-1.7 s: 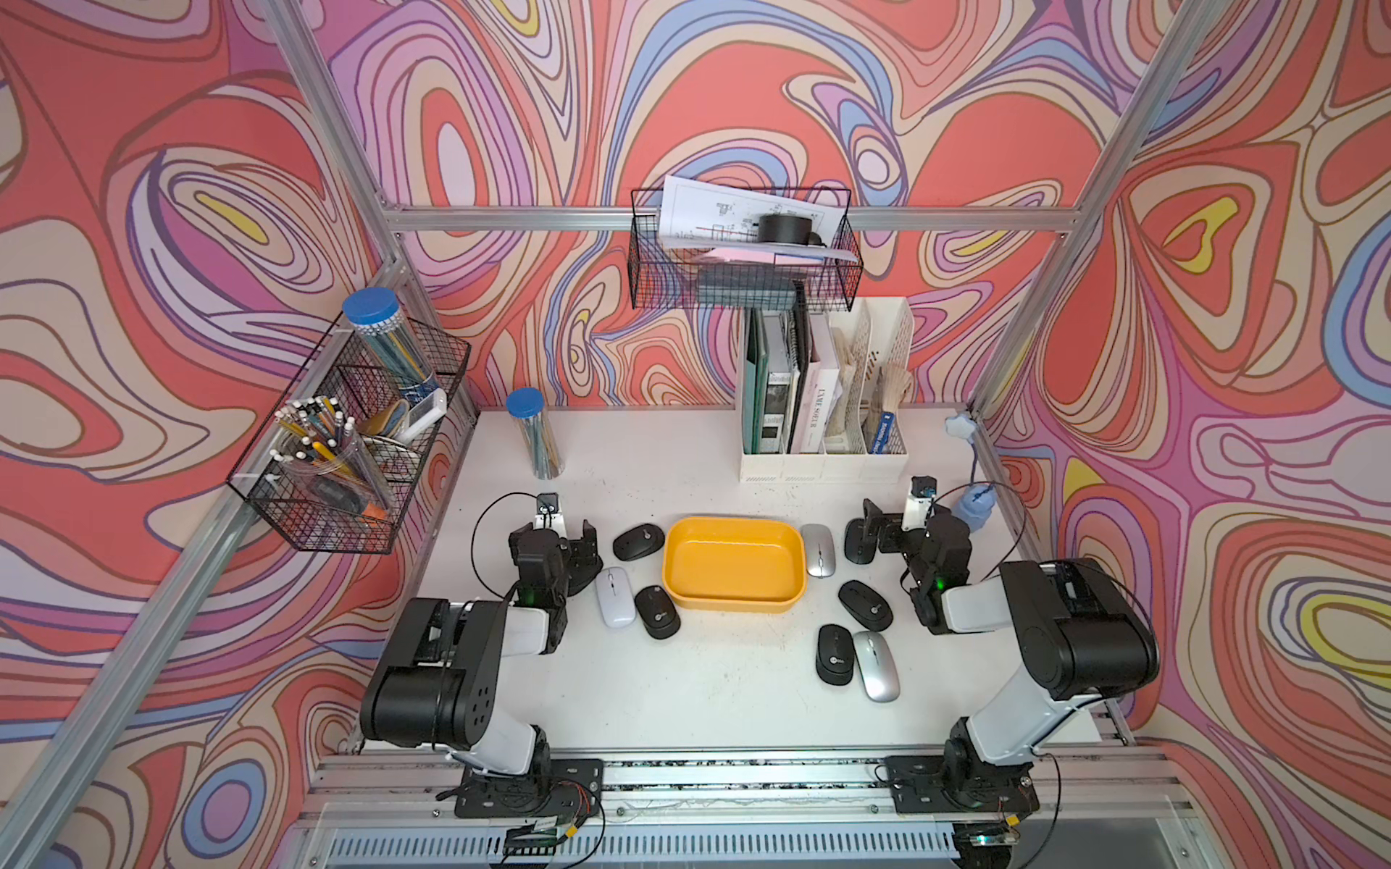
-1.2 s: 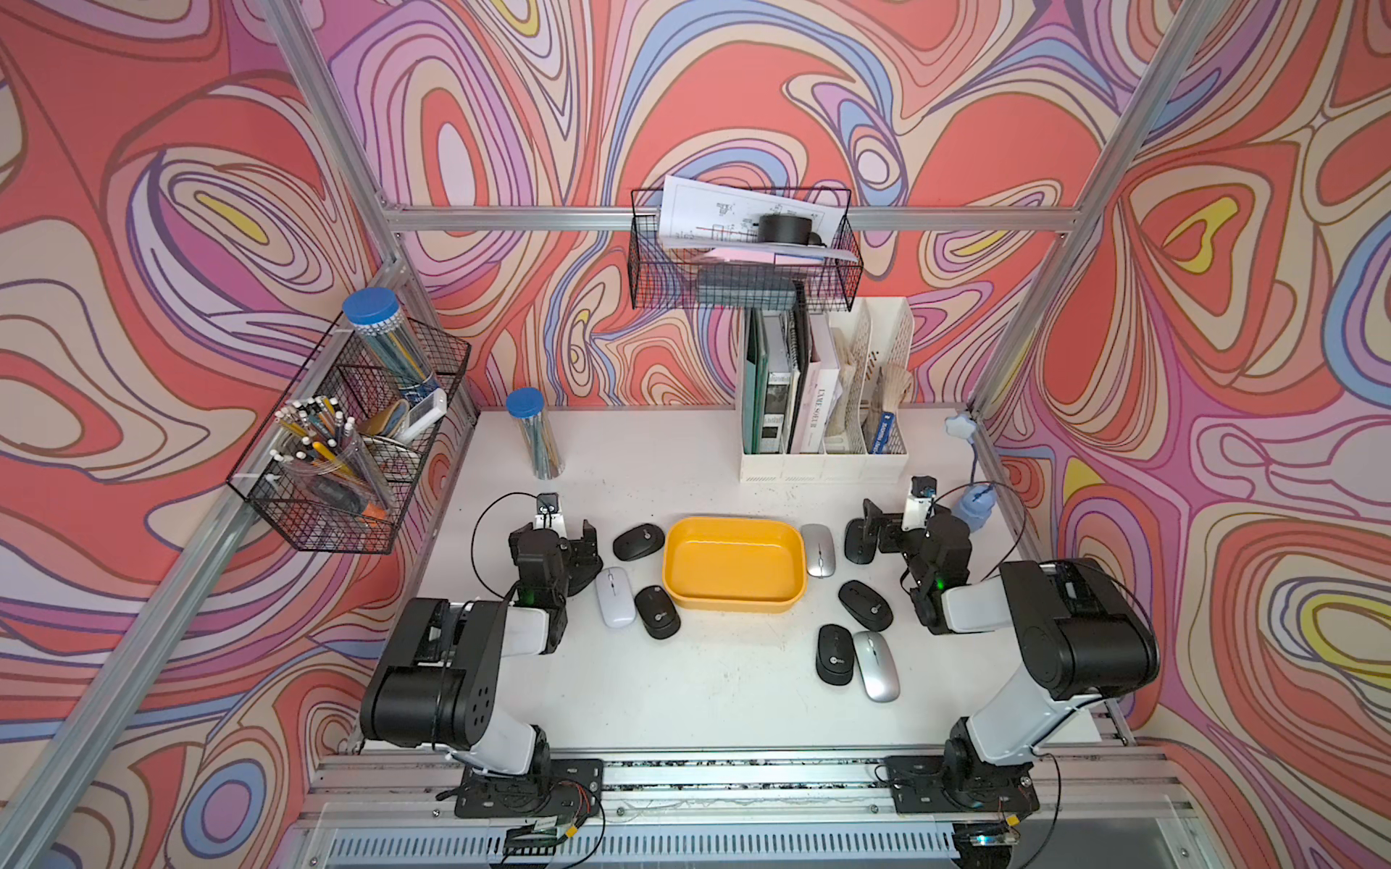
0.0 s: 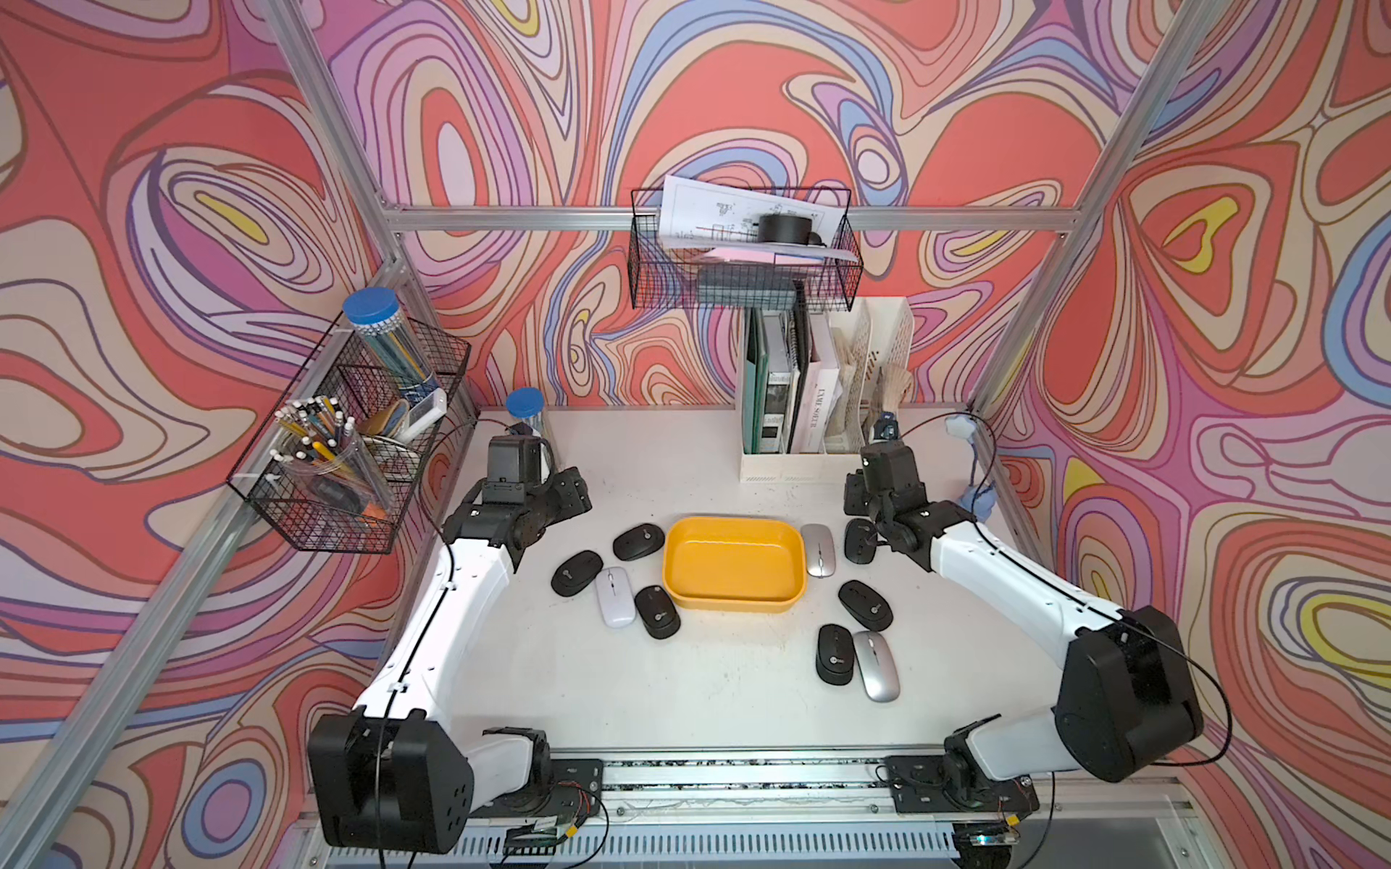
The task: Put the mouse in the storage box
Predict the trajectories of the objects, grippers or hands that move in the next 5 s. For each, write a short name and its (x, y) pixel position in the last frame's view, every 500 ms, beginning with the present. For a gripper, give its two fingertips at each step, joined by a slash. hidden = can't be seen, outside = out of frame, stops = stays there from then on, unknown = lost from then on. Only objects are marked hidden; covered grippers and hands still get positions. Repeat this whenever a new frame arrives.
dark grey mouse: (859, 541) (859, 541) (859, 541) (859, 541) (860, 541) (862, 542) (868, 540) (870, 529) (819, 529) (775, 557) (769, 568)
robot's left gripper: (550, 498)/(586, 485) (599, 510)/(642, 511) (603, 522)/(651, 523) (633, 529)/(676, 527) (732, 535)/(769, 529) (760, 534)/(797, 530) (760, 541)/(798, 538) (750, 542)/(790, 540) (680, 543)/(720, 535) (659, 559)/(700, 550) (661, 564)/(701, 555)
robot's right gripper: (860, 479)/(875, 480) (843, 501)/(880, 503) (843, 518)/(886, 521) (844, 539)/(885, 544) (846, 534)/(885, 540) (847, 541)/(881, 550) (852, 545)/(882, 553) (859, 525)/(892, 531) (796, 528)/(828, 527) (753, 558)/(784, 555) (750, 571)/(781, 568)

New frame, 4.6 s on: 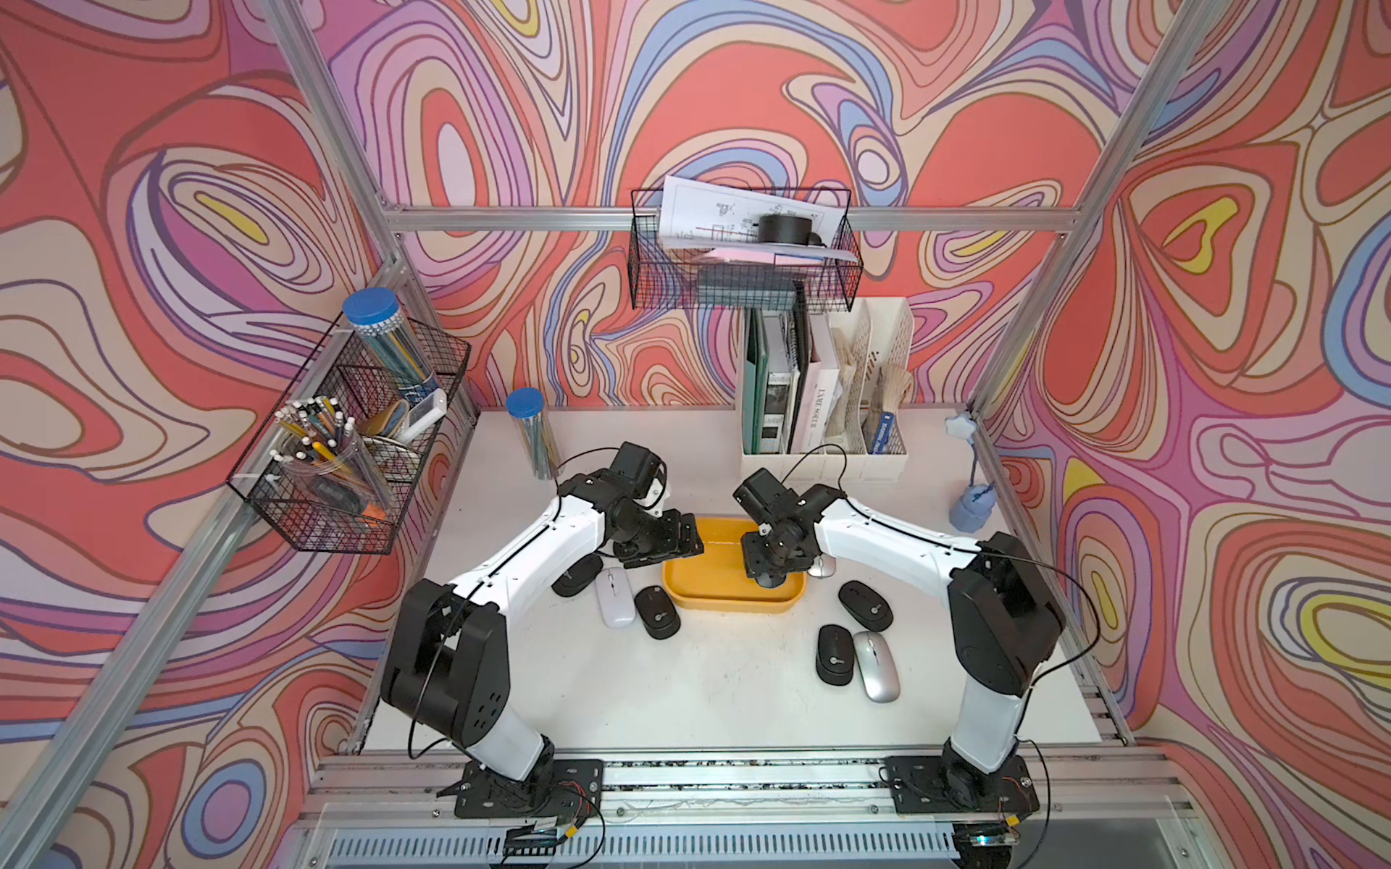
robot's left gripper: (661, 559)/(702, 549) (661, 565)/(700, 556) (665, 587)/(703, 576) (672, 592)/(711, 583) (668, 586)/(710, 577) (667, 582)/(711, 574) (667, 568)/(711, 561) (631, 549)/(679, 543) (603, 562)/(651, 551) (576, 535)/(621, 519) (581, 607)/(625, 586)
robot's right gripper: (750, 565)/(781, 561) (752, 574)/(782, 571) (757, 573)/(787, 569) (756, 575)/(787, 571) (753, 577)/(786, 572) (746, 564)/(786, 559) (757, 534)/(799, 530) (811, 534)/(856, 533) (813, 550)/(858, 549) (803, 546)/(846, 545) (795, 547)/(837, 545)

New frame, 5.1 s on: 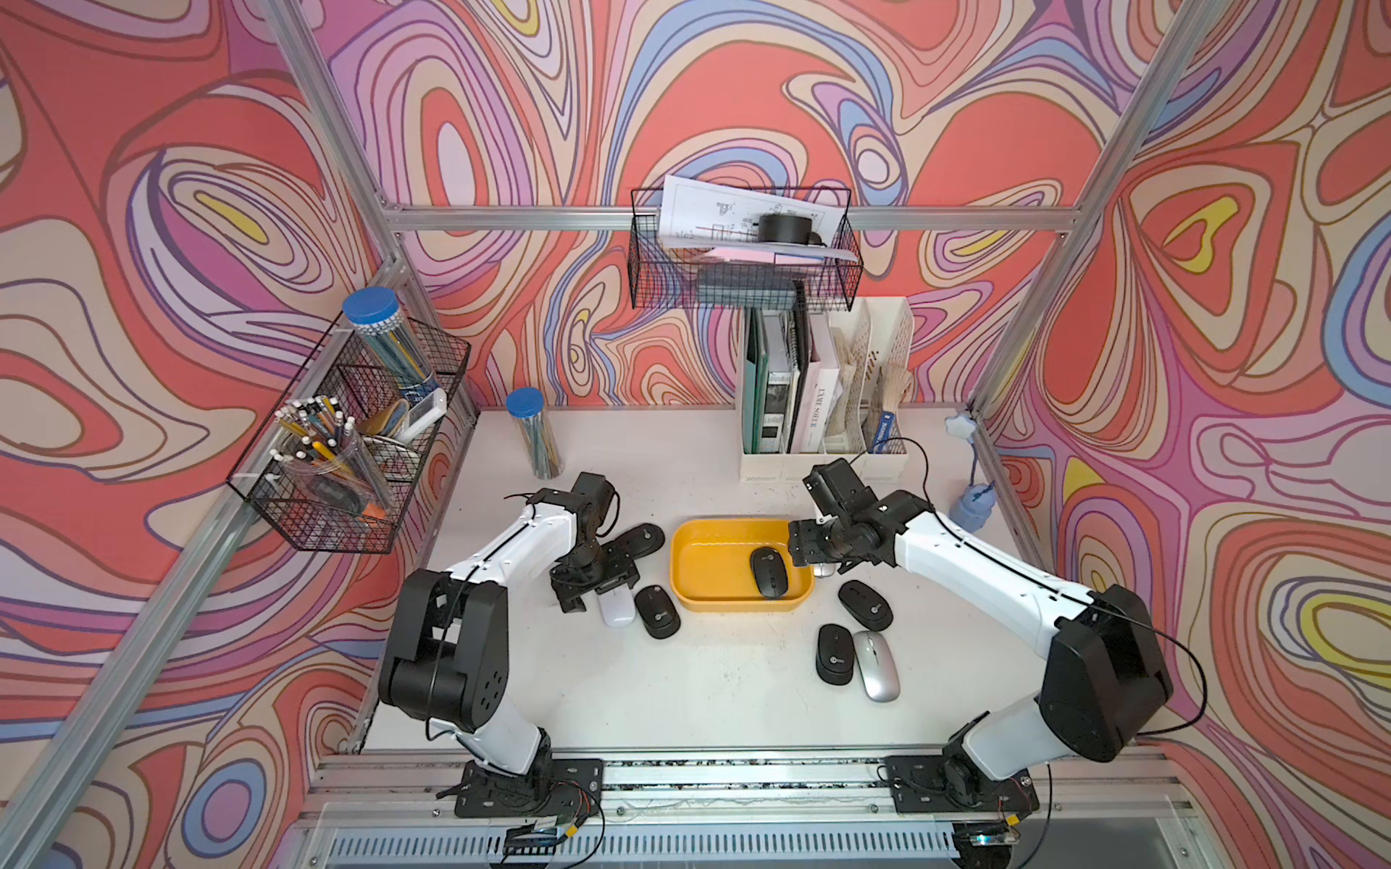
white mouse: (615, 595) (615, 595) (615, 595) (615, 595) (611, 594) (606, 580) (660, 540) (714, 551) (725, 562) stops
robot's left gripper: (586, 608)/(630, 587) (594, 604)/(637, 584) (587, 600)/(631, 583) (593, 602)/(634, 587) (597, 601)/(630, 590) (589, 576)/(623, 567) (640, 531)/(674, 525) (709, 538)/(741, 538) (715, 552)/(747, 550) (714, 563)/(745, 561) (714, 567)/(745, 565)
robot's right gripper: (791, 548)/(832, 545) (713, 575)/(744, 566) (694, 575)/(724, 570) (695, 576)/(725, 571) (692, 581)/(721, 575) (689, 581)/(717, 576) (723, 551)/(754, 549) (790, 532)/(824, 533) (790, 552)/(822, 553) stops

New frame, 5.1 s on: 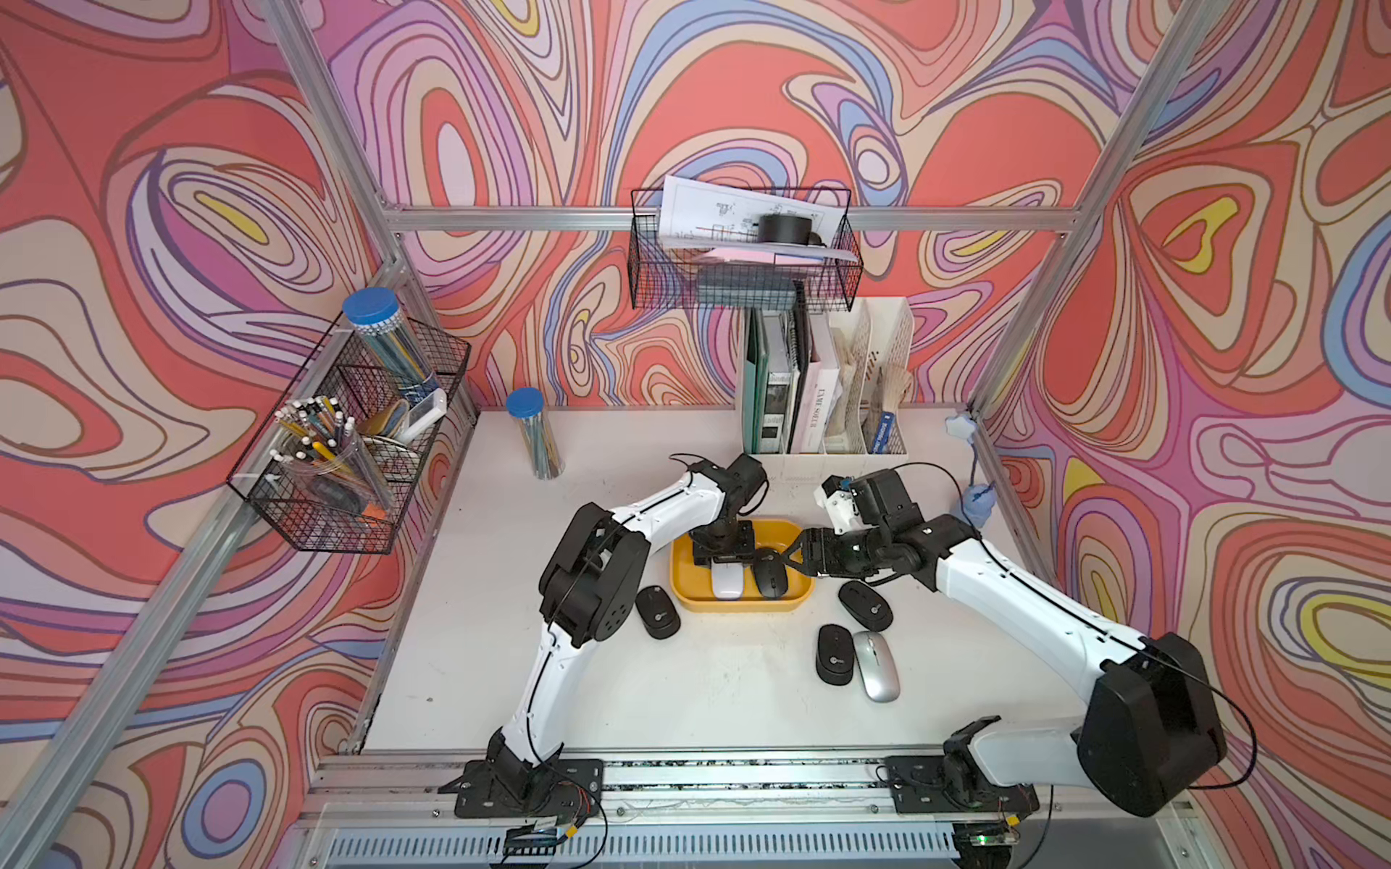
robot's left gripper: (715, 567)/(746, 565) (715, 565)/(751, 563) (711, 549)/(750, 548) (624, 561)/(670, 553) (608, 557)/(647, 541) (660, 552)/(697, 542) (708, 562)/(744, 556) stops
robot's right gripper: (785, 558)/(815, 561) (785, 561)/(815, 563) (783, 561)/(813, 564) (772, 564)/(801, 565) (810, 542)/(851, 547) (853, 590)/(898, 597) (845, 610)/(890, 611) (845, 603)/(889, 603) (842, 599)/(886, 596) (841, 601)/(886, 597) (855, 591)/(900, 590)

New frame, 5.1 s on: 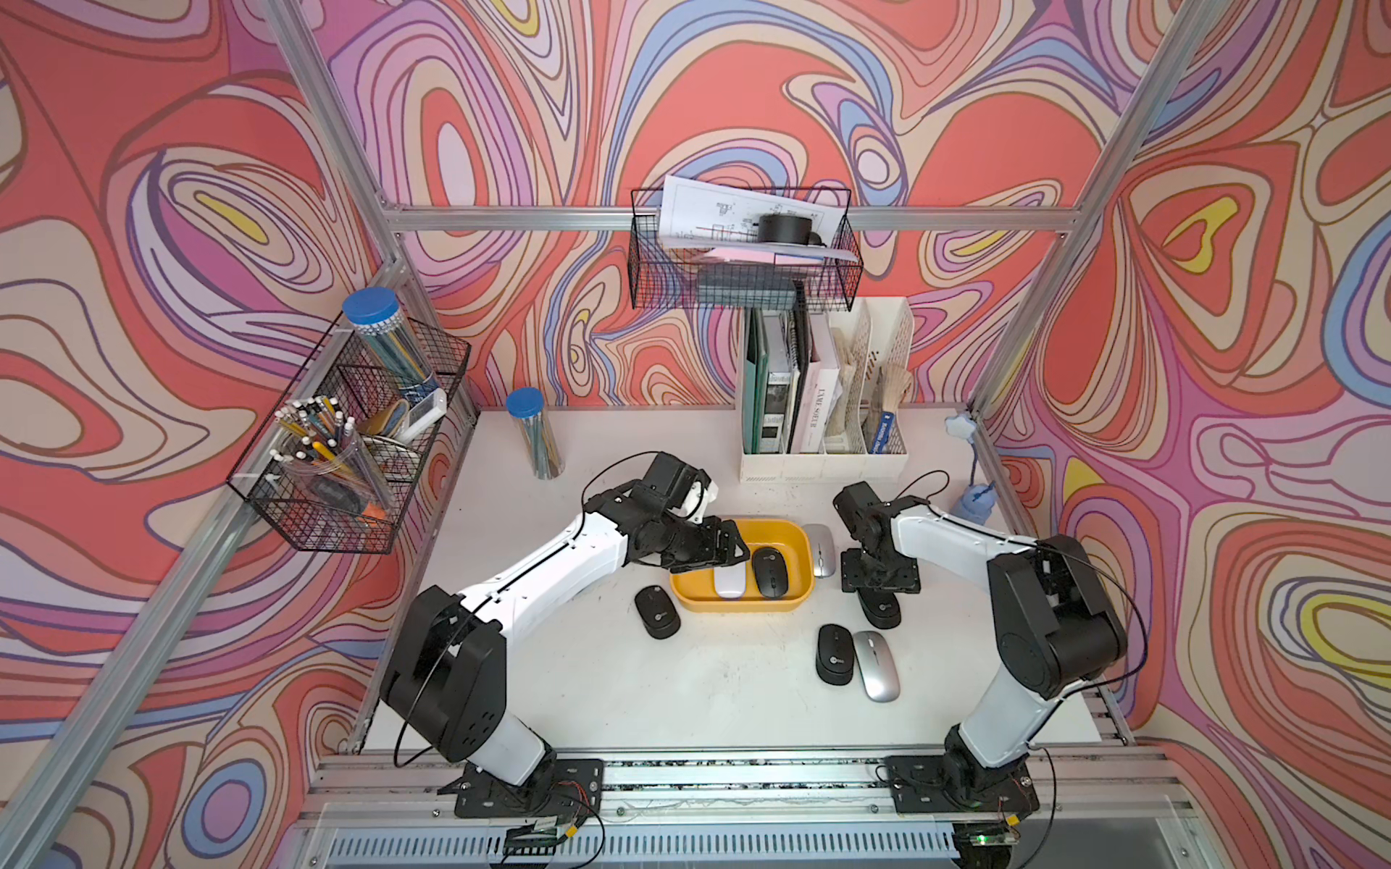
black oval mouse: (878, 602) (875, 603) (874, 602) (874, 597) (873, 577) (828, 561) (726, 565) (707, 563) (696, 561) stops
robot's left gripper: (713, 562)/(748, 556) (715, 562)/(750, 556) (773, 604)/(810, 605) (773, 602)/(810, 603) (771, 596)/(808, 597) (730, 563)/(767, 558) (652, 559)/(686, 544) (630, 564)/(664, 546) (629, 568)/(663, 551) (630, 574)/(664, 557) (640, 580)/(672, 562)
robot's right gripper: (857, 587)/(901, 589) (848, 586)/(891, 595) (850, 604)/(893, 613) (856, 605)/(891, 611) (861, 583)/(896, 589) (813, 563)/(847, 565) (712, 573)/(745, 567) (690, 572)/(721, 568) stops

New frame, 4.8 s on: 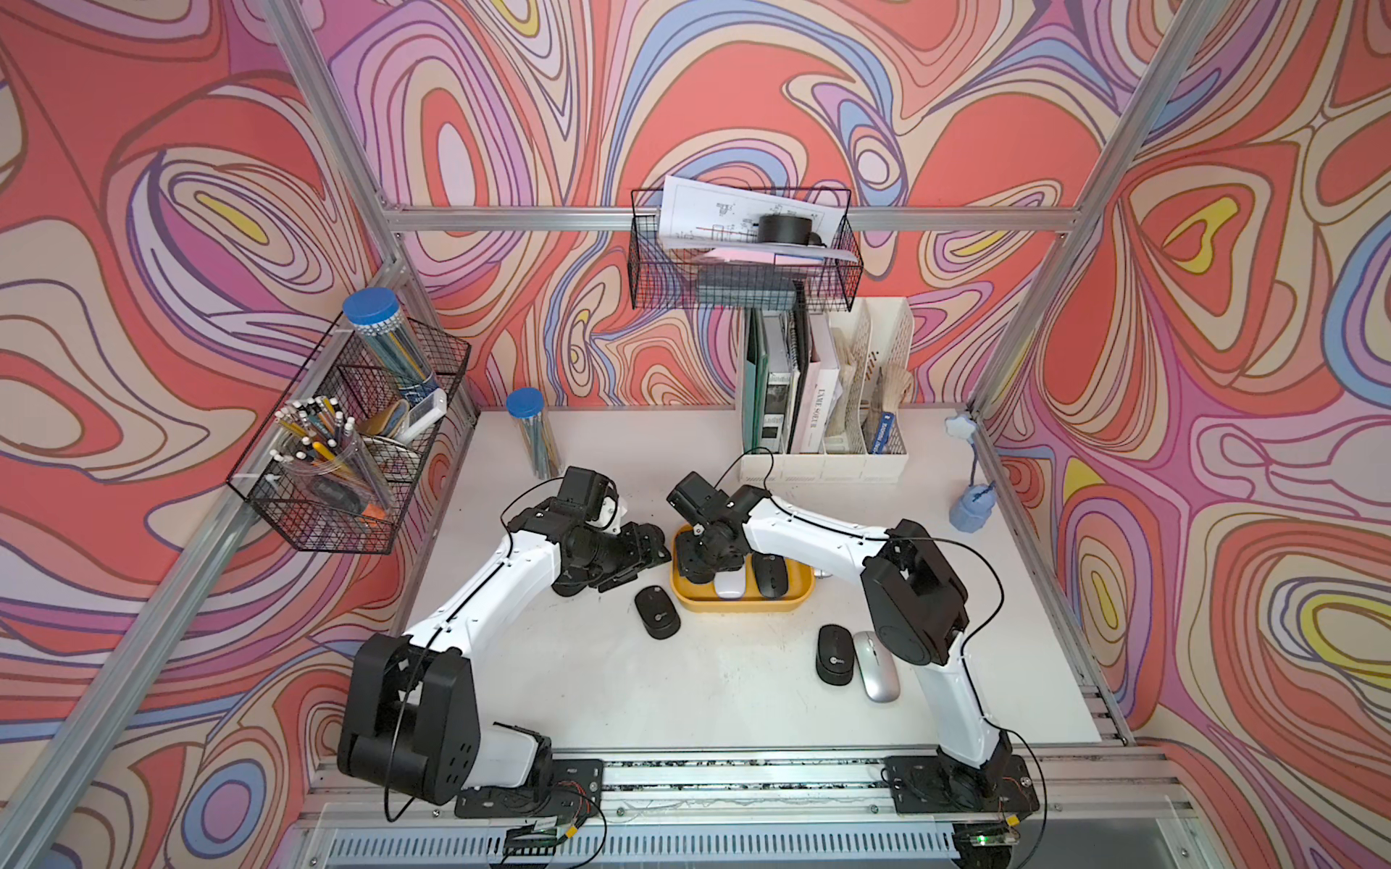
robot's left gripper: (636, 575)/(669, 557) (643, 580)/(674, 561) (644, 581)/(675, 562) (643, 580)/(675, 561) (643, 580)/(677, 564) (625, 590)/(663, 573) (617, 616)/(656, 593) (633, 624)/(669, 600) (636, 626)/(672, 602) stops
robot's right gripper: (683, 565)/(714, 563) (681, 564)/(713, 561) (685, 573)/(719, 569) (685, 563)/(723, 559) (710, 547)/(749, 542) (801, 535)/(836, 535) (790, 544)/(833, 542) stops

